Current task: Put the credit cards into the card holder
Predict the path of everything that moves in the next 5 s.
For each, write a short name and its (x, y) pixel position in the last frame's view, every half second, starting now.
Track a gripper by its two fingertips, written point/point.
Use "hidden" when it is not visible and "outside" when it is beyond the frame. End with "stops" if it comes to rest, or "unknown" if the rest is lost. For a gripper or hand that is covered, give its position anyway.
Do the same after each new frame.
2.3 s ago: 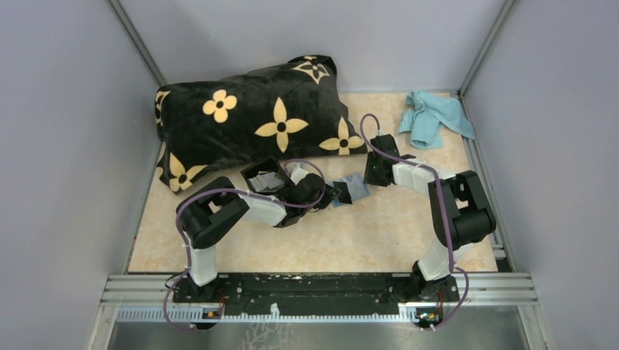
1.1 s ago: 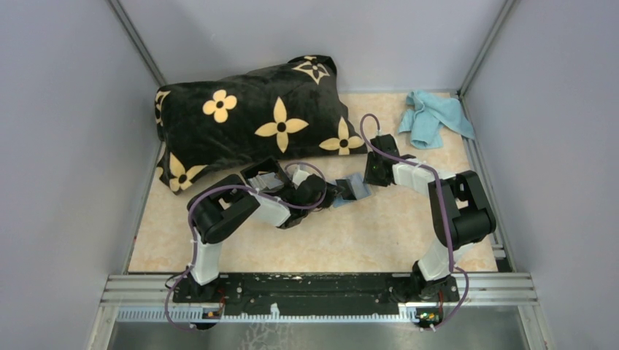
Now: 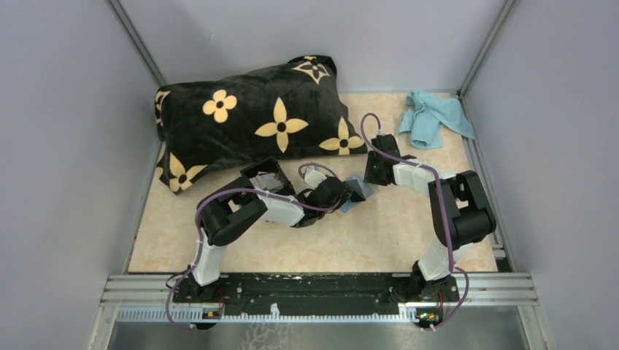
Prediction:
robot's right gripper: (365, 180)/(371, 181) (364, 180)/(370, 181) (364, 180)/(369, 181) (364, 179)/(369, 180) (362, 169)/(363, 170) (364, 173)/(364, 173) (365, 178)/(365, 178) (366, 182)/(366, 182) stops

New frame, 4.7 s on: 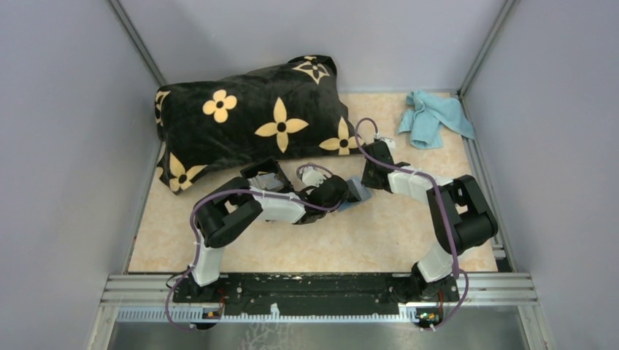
blue card holder: (350, 195) (349, 197) (347, 198) (345, 201) (344, 205) (343, 209) (343, 213) stops
black credit card: (350, 192) (349, 194) (348, 196) (346, 199) (345, 202) (344, 205) (345, 210) stops
robot's left gripper: (346, 194)/(346, 194) (344, 196)/(344, 196) (341, 199)/(348, 193) (340, 200)/(348, 194) (337, 206)/(350, 198) (338, 208)/(350, 200) (338, 216)/(350, 209) (336, 225)/(350, 218) (337, 227)/(348, 223) (338, 227)/(349, 223) (342, 223)/(353, 220)
robot's right gripper: (365, 182)/(366, 183) (364, 184)/(364, 184) (362, 185)/(363, 185) (361, 186)/(362, 186) (357, 188)/(357, 188) (356, 189)/(357, 189) stops

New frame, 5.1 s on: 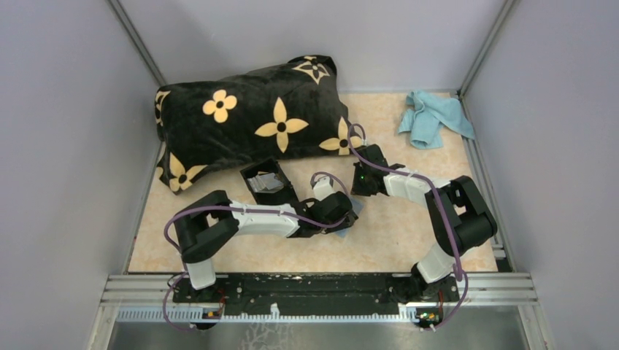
robot's right gripper: (352, 192)/(353, 192) (353, 191)/(353, 191) (354, 189)/(356, 189) (353, 189)/(355, 189) (357, 215)/(357, 215) (352, 223)/(352, 223) (350, 224)/(350, 224) (349, 225)/(349, 225) (350, 225)/(350, 225) (353, 222)/(353, 222) (354, 218)/(354, 218)

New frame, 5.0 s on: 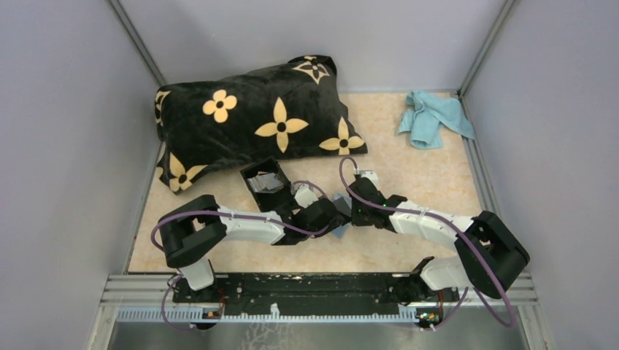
robot's left gripper: (333, 223)/(342, 218) (333, 224)/(341, 219) (329, 225)/(333, 223) stops
robot's right gripper: (354, 218)/(354, 218) (350, 214)/(351, 213) (341, 220)/(342, 220) (333, 227)/(333, 227) (335, 228)/(335, 228) (341, 223)/(341, 223) (345, 223)/(345, 223) (347, 225)/(347, 225) (347, 225)/(347, 225) (349, 221)/(349, 221) (351, 226)/(351, 226)

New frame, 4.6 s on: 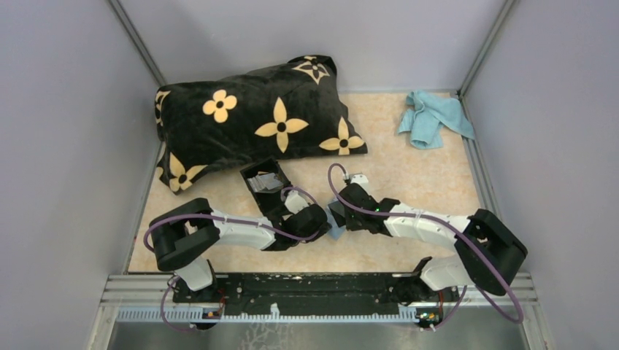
robot's left gripper: (329, 225)/(329, 225) (329, 225)/(329, 225) (328, 225)/(328, 225) (326, 225)/(326, 225) (315, 214)/(315, 214) (315, 214)/(316, 213) (310, 210)/(318, 207) (312, 210)/(319, 209) (320, 212)/(326, 211) (323, 213)/(323, 213) (322, 219)/(322, 219)
robot's right gripper: (349, 221)/(349, 221) (351, 226)/(351, 226) (352, 222)/(352, 222) (354, 218)/(355, 217) (348, 203)/(353, 202) (350, 206)/(356, 205) stops

